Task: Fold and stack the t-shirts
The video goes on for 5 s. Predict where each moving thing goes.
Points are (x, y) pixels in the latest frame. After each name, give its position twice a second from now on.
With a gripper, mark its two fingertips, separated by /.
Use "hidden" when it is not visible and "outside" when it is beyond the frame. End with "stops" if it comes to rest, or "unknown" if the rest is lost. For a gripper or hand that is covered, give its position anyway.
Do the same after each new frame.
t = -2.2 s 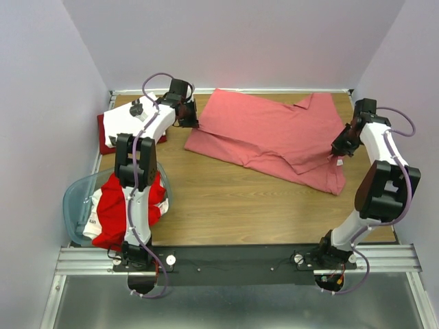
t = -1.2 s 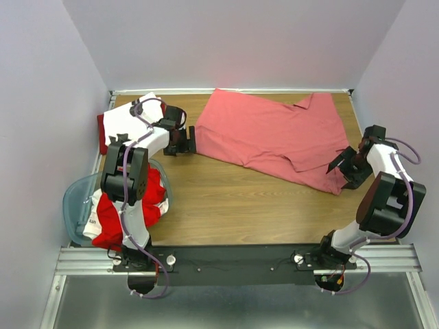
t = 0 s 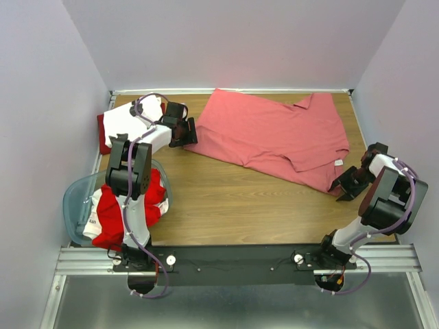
robot's left gripper: (183, 144)/(196, 142) (184, 146)/(194, 144) (189, 147)/(189, 147) (189, 148)/(189, 148) (180, 148)/(191, 147) (202, 132)/(217, 133) (214, 157)/(228, 158) stops
robot's right gripper: (330, 191)/(337, 199) (333, 193)/(334, 194) (334, 192)/(334, 192) (345, 192)/(345, 192) (348, 180)/(359, 190) (315, 151)/(326, 157) (301, 165)/(307, 168) (301, 172)/(306, 175) (303, 172)/(303, 172) (304, 155)/(304, 155) (302, 147)/(302, 147)

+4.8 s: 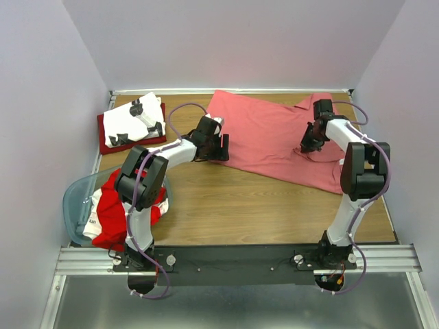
salmon pink t-shirt: (276, 138) (276, 138) (276, 138) (276, 138) (275, 139) (274, 141) (273, 152) (271, 157) stops
robot's left gripper: (214, 158)/(228, 159) (214, 158)/(228, 159) (214, 158)/(228, 159) (209, 159)/(223, 160) (214, 143)/(228, 144) (213, 152)/(227, 153) (208, 165)/(222, 165) (215, 140)/(230, 141) (213, 144)/(228, 145) (209, 153)/(224, 155) (207, 157)/(222, 159)
robot's right gripper: (302, 151)/(302, 151) (300, 145)/(300, 145) (294, 139)/(295, 140) (289, 133)/(302, 138) (292, 159)/(307, 165) (291, 171)/(306, 178) (292, 187)/(307, 197) (298, 166)/(314, 176) (303, 161)/(319, 170) (308, 149)/(324, 157) (305, 167)/(320, 176)

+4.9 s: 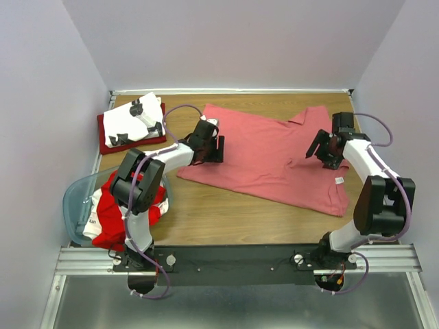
salmon pink t-shirt: (270, 157) (269, 159) (269, 169) (269, 175) stops
robot's left gripper: (208, 157)/(222, 158) (205, 161)/(220, 162) (203, 169)/(218, 170) (204, 174)/(219, 176) (206, 127)/(222, 127) (201, 112)/(216, 110) (197, 118)/(212, 116) (196, 121)/(211, 119) (194, 121)/(209, 118) (195, 118)/(207, 115) (202, 118)/(202, 118)
robot's right gripper: (307, 157)/(323, 166) (302, 177)/(316, 187) (299, 191)/(313, 202) (300, 198)/(313, 211) (320, 131)/(335, 142) (320, 115)/(331, 122) (322, 116)/(333, 122) (323, 124)/(328, 126) (324, 125)/(324, 125) stops

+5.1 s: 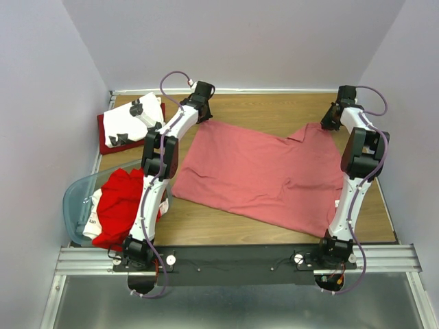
salmon pink t-shirt: (269, 175) (269, 174) (269, 173) (267, 177) (264, 183) stops
robot's left gripper: (202, 118)/(202, 118) (207, 117)/(207, 117) (210, 112)/(210, 112) (205, 118)/(205, 118) (194, 129)/(194, 129) (191, 138)/(191, 138) (179, 145)/(191, 143) (204, 133)/(217, 133) (209, 140)/(222, 140) stops
robot's right gripper: (322, 128)/(322, 128) (328, 118)/(328, 118) (333, 113)/(333, 113) (329, 139)/(329, 139) (330, 160)/(330, 160) (332, 180)/(332, 180) (328, 184)/(336, 191) (305, 181)/(312, 186) (290, 187)/(296, 191) (292, 189)/(296, 191) (295, 188)/(295, 188)

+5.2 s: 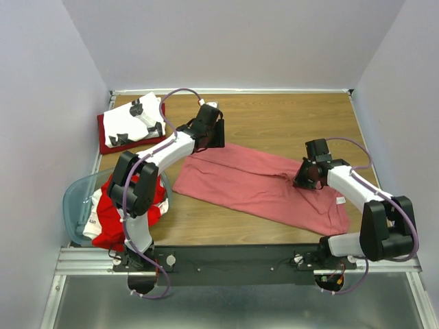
salmon pink t-shirt: (262, 185) (262, 185) (262, 185) (262, 185) (262, 185) (262, 185) (264, 185) (272, 181) (278, 174) stops
robot's left gripper: (209, 143)/(222, 143) (209, 145)/(222, 145) (209, 148)/(222, 148) (207, 152)/(220, 152) (207, 152)/(221, 152) (219, 145)/(231, 145) (218, 153)/(230, 154) (214, 159)/(227, 160) (208, 175)/(221, 175) (215, 160)/(229, 164) (232, 191)/(243, 199)
robot's right gripper: (295, 185)/(295, 185) (290, 190)/(290, 190) (284, 196)/(284, 196) (280, 199)/(280, 199) (277, 195)/(283, 199) (315, 179)/(321, 184) (330, 186)/(335, 191) (335, 167)/(340, 172) (330, 137)/(337, 143) (323, 123)/(334, 131) (319, 150)/(331, 158)

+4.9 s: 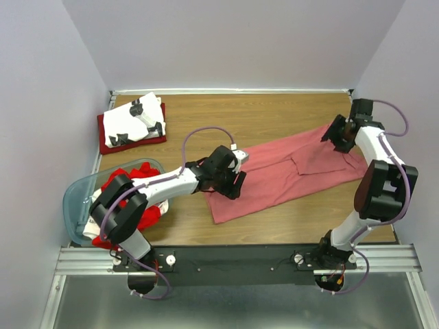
salmon pink t-shirt: (280, 173) (280, 171) (281, 164) (283, 159) (280, 158) stops
robot's left gripper: (229, 188)/(240, 196) (229, 203)/(239, 210) (241, 206)/(251, 212) (268, 215)/(276, 222) (271, 215)/(281, 222) (240, 162)/(253, 168) (207, 186)/(220, 190) (210, 184)/(223, 189) stops
robot's right gripper: (322, 141)/(334, 149) (315, 157)/(326, 165) (315, 140)/(325, 148) (304, 120)/(315, 127) (292, 115)/(303, 122) (286, 117)/(300, 125) (272, 199)/(286, 207) (274, 218)/(287, 229) (281, 223)/(291, 234) (279, 224)/(289, 234) (283, 228)/(284, 229)

